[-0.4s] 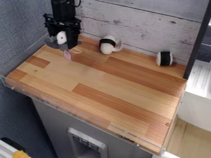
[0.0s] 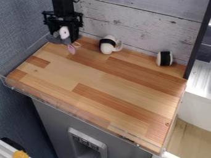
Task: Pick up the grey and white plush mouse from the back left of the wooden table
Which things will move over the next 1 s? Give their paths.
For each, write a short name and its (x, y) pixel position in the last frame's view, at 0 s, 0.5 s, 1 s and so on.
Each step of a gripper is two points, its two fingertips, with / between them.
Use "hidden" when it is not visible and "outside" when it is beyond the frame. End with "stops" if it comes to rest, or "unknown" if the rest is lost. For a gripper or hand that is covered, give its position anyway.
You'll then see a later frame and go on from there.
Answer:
grey and white plush mouse: (63, 38) (58, 32) (56, 29)
black robot gripper: (54, 37)/(74, 42) (45, 34)/(68, 34) (41, 32)/(65, 29)

